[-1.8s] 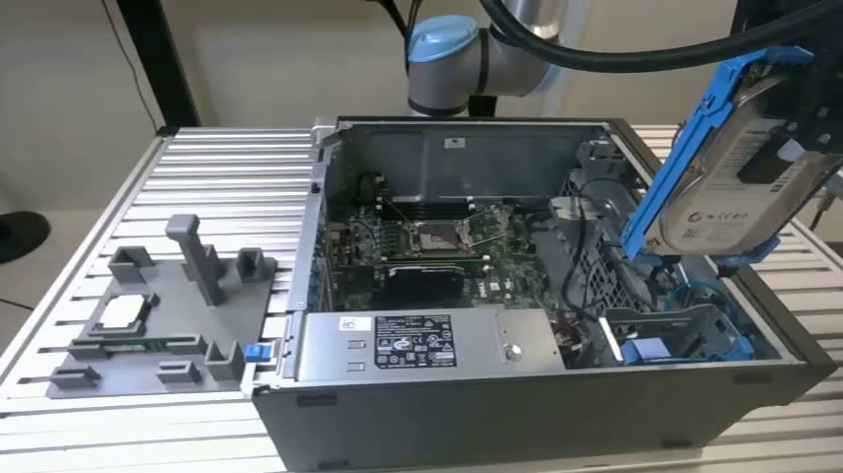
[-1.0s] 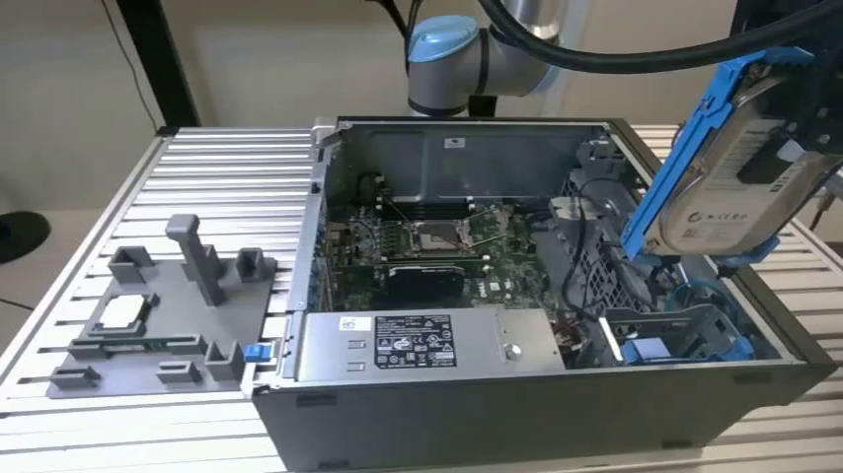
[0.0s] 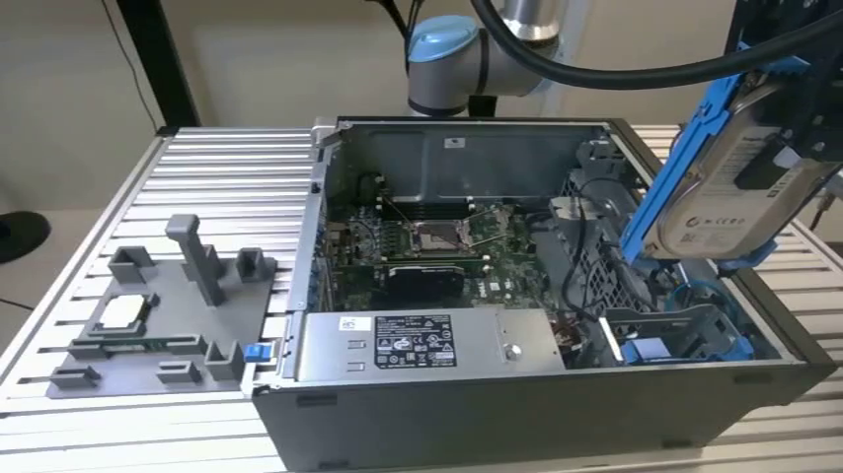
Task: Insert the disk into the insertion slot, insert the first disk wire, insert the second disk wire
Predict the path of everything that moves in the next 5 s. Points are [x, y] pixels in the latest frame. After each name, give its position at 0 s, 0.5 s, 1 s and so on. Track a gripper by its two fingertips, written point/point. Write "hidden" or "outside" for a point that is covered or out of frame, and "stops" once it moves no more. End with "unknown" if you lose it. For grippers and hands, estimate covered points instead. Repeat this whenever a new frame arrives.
hard disk in blue caddy: [740, 169] [740, 172] [740, 175] [740, 178] [740, 181] [739, 185] [738, 188] [738, 194] [739, 204] [736, 212] [733, 217]
gripper: [735, 176]/[735, 176] [734, 178]/[734, 178] [734, 180]/[734, 180] [734, 183]/[734, 183] [734, 186]/[734, 186] [734, 190]/[734, 190] [733, 194]/[733, 194] [731, 200]/[731, 200] [733, 211]/[733, 211] [730, 220]/[730, 220] [726, 224]/[726, 224]

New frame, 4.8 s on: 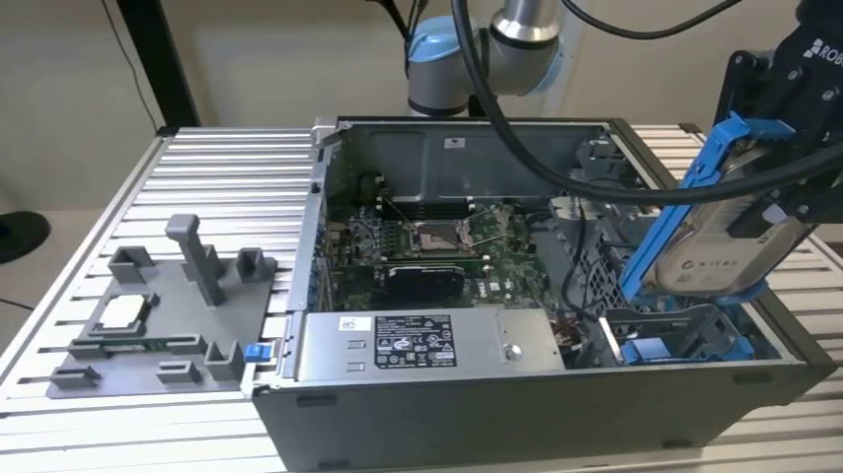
hard disk in blue caddy: [734, 217] [732, 218] [731, 220] [730, 221] [729, 223] [728, 224] [727, 225] [726, 227] [725, 229] stops
gripper: [727, 223]/[727, 223] [726, 225]/[726, 225] [725, 226]/[725, 226] [724, 228]/[724, 228] [723, 229]/[723, 229] [722, 231]/[722, 231] [721, 231]/[721, 231] [720, 232]/[720, 232] stops

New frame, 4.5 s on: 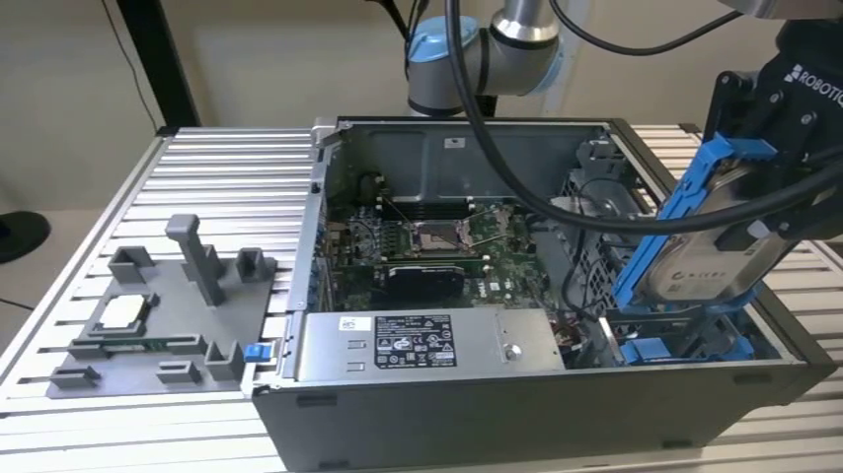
hard disk in blue caddy: [724, 231] [723, 235] [721, 238] [720, 241] [718, 244] [714, 251] [710, 258] [706, 264] [701, 271] [696, 278] [691, 286]
gripper: [716, 236]/[716, 236] [715, 236]/[715, 236] [715, 237]/[715, 237] [714, 241]/[714, 241] [712, 247]/[712, 247] [706, 254]/[706, 254] [705, 260]/[705, 260] [701, 266]/[701, 266] [698, 270]/[698, 270] [693, 276]/[693, 276] [689, 283]/[689, 283]

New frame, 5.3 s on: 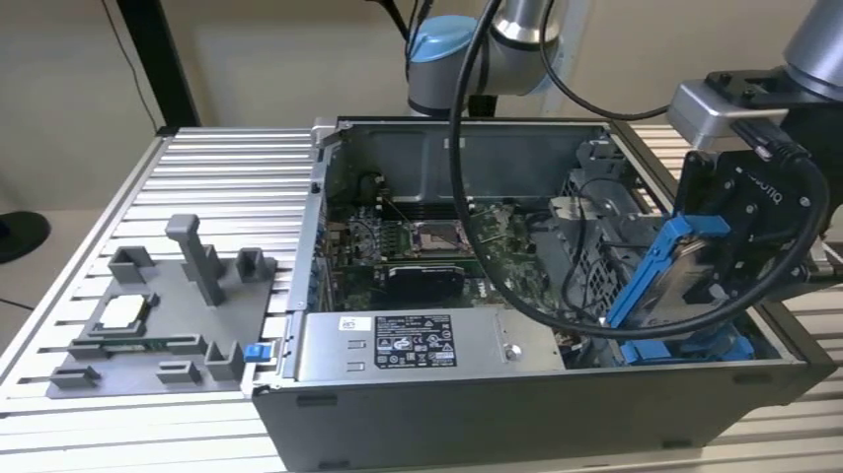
hard disk in blue caddy: [688, 290] [679, 304] [666, 328] [649, 361] stops
gripper: [686, 287]/[686, 287] [684, 291]/[684, 291] [668, 244]/[722, 324] [677, 228]/[736, 309] [685, 216]/[747, 297] [685, 214]/[748, 295] [685, 214]/[747, 294] [681, 209]/[742, 288] [672, 204]/[729, 280] [660, 202]/[715, 278] [649, 203]/[702, 278]

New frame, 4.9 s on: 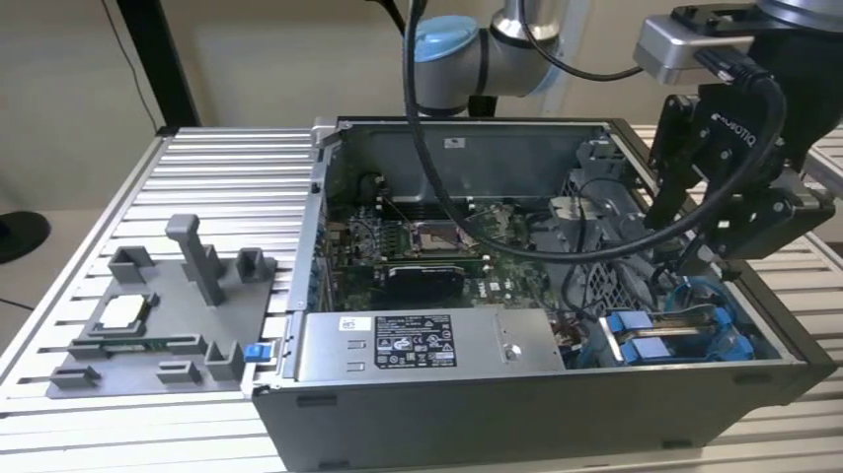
gripper: [651, 203]/[704, 278] [642, 204]/[694, 279] [640, 204]/[692, 279] [640, 204]/[692, 279] [639, 204]/[691, 280] [639, 206]/[690, 281] [641, 208]/[693, 283] [643, 208]/[697, 283] [649, 208]/[705, 283] [667, 250]/[672, 256] [668, 253]/[668, 253]

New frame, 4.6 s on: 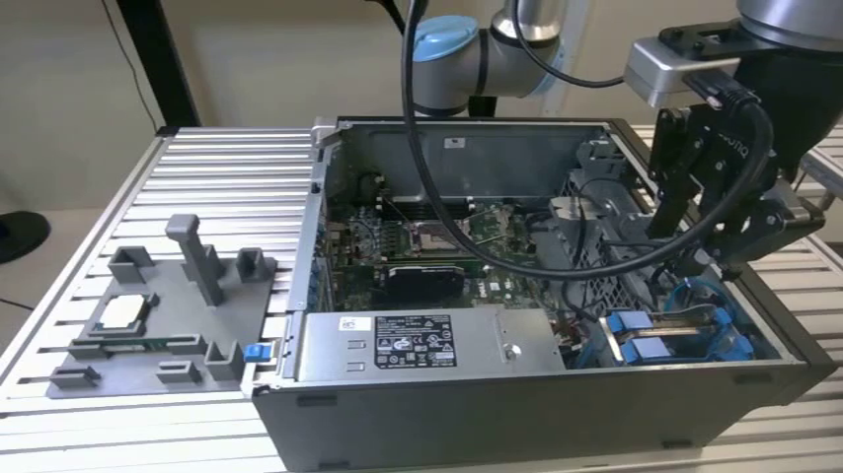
gripper: [669, 253]/[669, 253] [668, 253]/[668, 253] [667, 254]/[667, 254] [667, 254]/[667, 254] [667, 255]/[667, 255] [647, 210]/[704, 284] [645, 210]/[701, 284] stops

